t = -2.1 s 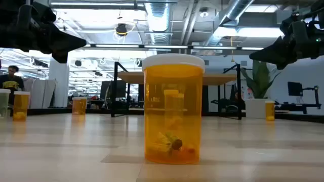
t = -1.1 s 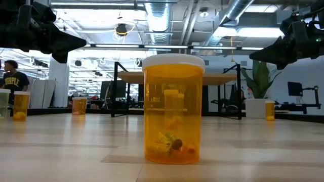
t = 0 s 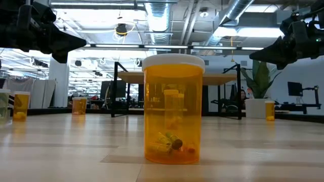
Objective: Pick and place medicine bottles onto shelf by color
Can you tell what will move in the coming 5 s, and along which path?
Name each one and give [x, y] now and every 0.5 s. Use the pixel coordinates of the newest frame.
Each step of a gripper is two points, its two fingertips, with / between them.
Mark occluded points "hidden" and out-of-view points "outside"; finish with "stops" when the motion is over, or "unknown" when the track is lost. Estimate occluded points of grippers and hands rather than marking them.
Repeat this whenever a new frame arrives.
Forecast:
robot's left gripper: [86, 44]/[86, 44] [86, 44]/[86, 44] [86, 44]/[86, 44] [86, 44]/[86, 44] [86, 44]/[86, 44] [87, 45]/[87, 45] [94, 18]/[94, 18] [112, 26]/[113, 22] [126, 41]/[125, 37] [132, 31]/[131, 22] [131, 33]/[132, 24]
robot's right gripper: [250, 57]/[250, 57] [250, 57]/[250, 57] [250, 57]/[250, 57] [249, 54]/[249, 55] [249, 53]/[249, 53] [250, 28]/[249, 29] [237, 21]/[237, 25] [237, 19]/[237, 30] [304, 34]/[306, 43] outside outside

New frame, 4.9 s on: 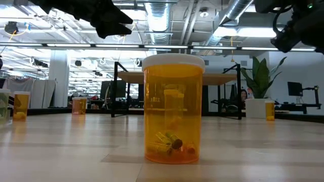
orange pill bottle with dark capsules: [173, 108] [173, 108] [173, 108] [173, 108] [173, 108] [173, 108] [172, 108] [171, 108] [169, 108] [168, 108] [164, 69]
robot's left gripper: [131, 33]/[132, 23] [130, 34]/[131, 25] [125, 37]/[118, 27] [121, 39]/[113, 27] [119, 39]/[111, 25] stops
robot's right gripper: outside [242, 37]/[247, 61] outside/[187, 22] outside/[170, 10] [207, 28]/[165, 55] [212, 50]/[164, 71] [202, 82]/[162, 90] [191, 72]/[161, 85] [191, 72]/[162, 85] [186, 71]/[162, 82] [176, 37]/[159, 55]

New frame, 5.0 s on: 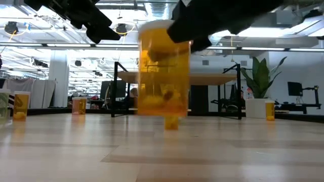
orange pill bottle with dark capsules: [164, 69] [172, 16] [198, 35] [206, 59] [207, 68] stops
robot's left gripper: [119, 38]/[110, 25] [124, 28]/[116, 19] [121, 20]/[116, 11] [121, 25]/[123, 17] [120, 27]/[123, 18] [120, 27]/[123, 19] [120, 28]/[123, 19] [120, 27]/[123, 18] [118, 30]/[121, 21] [104, 48]/[112, 39] [86, 48]/[99, 45]
robot's right gripper: [176, 37]/[159, 55] [175, 1]/[173, 15] [196, 30]/[200, 34] [202, 58]/[206, 59] [203, 66]/[207, 67] [203, 66]/[207, 68] [203, 67]/[207, 68] [202, 66]/[207, 68] [200, 49]/[206, 53] outside outside

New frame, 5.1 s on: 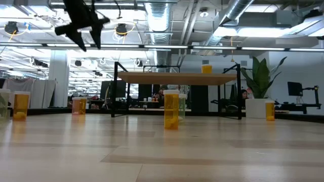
orange pill bottle with white cap: [82, 106] [82, 106] [82, 106] [82, 106] [82, 106] [82, 106] [82, 105] [88, 90] [111, 49] [126, 43] [132, 52]
robot's left gripper: [86, 53]/[98, 52] [80, 77]/[93, 78] [74, 88]/[90, 89] [73, 98]/[89, 100] [76, 99]/[87, 100] [75, 103]/[85, 104] [76, 103]/[85, 104] [84, 86]/[92, 86] [108, 47]/[115, 44] [134, 45]/[141, 41] [139, 57]/[145, 54]

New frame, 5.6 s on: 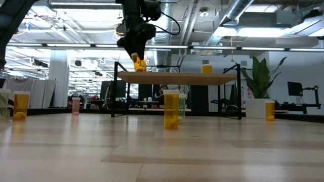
robot's left gripper: [135, 62]/[140, 60] [136, 62]/[141, 60] [140, 58]/[147, 54] [130, 33]/[136, 28] [109, 16]/[112, 6] [103, 22]/[105, 12] [106, 17]/[108, 6] stops
robot's right gripper: outside outside outside outside/[195, 12] [153, 20]/[161, 31] [140, 33]/[149, 44] [138, 46]/[145, 55] [137, 49]/[144, 58] [136, 50]/[143, 59] [138, 54]/[145, 61] [139, 53]/[145, 59]

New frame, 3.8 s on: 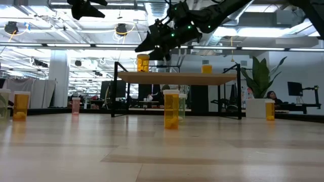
orange pill bottle with white cap: [143, 64] [143, 64] [143, 64] [145, 64] [144, 64] [144, 64] [147, 62] [163, 55] [193, 55] [209, 67] [209, 68]
robot's right gripper: [136, 50]/[143, 59] [137, 54]/[144, 61] [138, 55]/[144, 61] [143, 51]/[149, 58] [140, 52]/[146, 58] [141, 53]/[147, 59] [141, 54]/[146, 58] [150, 45]/[155, 50] [195, 41]/[200, 46] [204, 60]/[210, 62] [205, 60]/[211, 63]

